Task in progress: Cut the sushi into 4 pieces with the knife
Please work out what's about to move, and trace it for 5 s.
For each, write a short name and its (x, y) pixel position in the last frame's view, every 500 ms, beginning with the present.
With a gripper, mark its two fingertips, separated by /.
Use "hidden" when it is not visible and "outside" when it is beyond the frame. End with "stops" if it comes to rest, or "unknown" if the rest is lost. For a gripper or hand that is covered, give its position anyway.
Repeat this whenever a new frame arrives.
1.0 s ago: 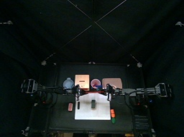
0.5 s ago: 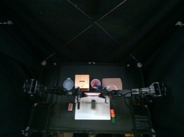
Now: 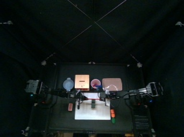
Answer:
red knife: (93, 99) (93, 100) (93, 101) (93, 102) (93, 102) (93, 103) (93, 103) (93, 104) stops
toy sushi piece: (93, 102) (93, 102) (93, 102) (93, 102) (93, 100) (93, 99) (93, 98) stops
left gripper: (88, 98)/(88, 100) (88, 100)/(88, 101) (89, 100)/(89, 101) (88, 101)/(88, 102) (88, 102)/(88, 103) (88, 103)/(88, 103) (88, 103)/(88, 104) (88, 104)/(88, 104) (88, 104)/(88, 105) stops
right gripper: (99, 99)/(99, 100) (99, 100)/(99, 101) (99, 100)/(99, 101) (98, 101)/(98, 102) (97, 102)/(97, 103) (98, 103)/(98, 104) (99, 103)/(99, 104) (99, 104)/(99, 105) stops

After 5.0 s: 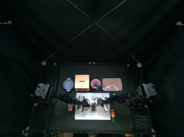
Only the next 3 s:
toy sushi piece: (94, 104) (94, 101) stops

